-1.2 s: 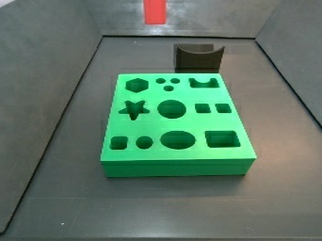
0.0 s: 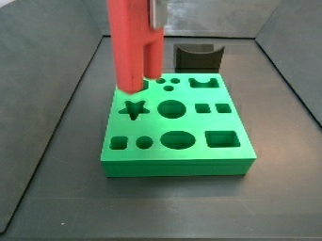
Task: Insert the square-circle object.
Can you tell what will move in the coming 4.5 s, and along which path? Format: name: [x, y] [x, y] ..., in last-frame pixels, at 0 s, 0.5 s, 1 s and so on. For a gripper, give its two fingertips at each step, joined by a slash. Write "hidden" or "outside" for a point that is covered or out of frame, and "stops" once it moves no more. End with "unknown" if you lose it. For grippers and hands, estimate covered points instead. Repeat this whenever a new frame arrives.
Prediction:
red square-circle peg: [135, 35] [133, 66] [132, 91] [130, 102] [131, 107] [131, 112] [131, 115] [131, 116] [131, 125] [129, 135]
gripper: [160, 23]/[134, 17] [152, 65]/[136, 53] [143, 97]/[139, 80] [136, 111]/[138, 94] [135, 116]/[138, 98] [135, 120]/[138, 103] [134, 122]/[137, 103] [134, 122]/[137, 104] [134, 131]/[137, 113] [134, 141]/[136, 123]

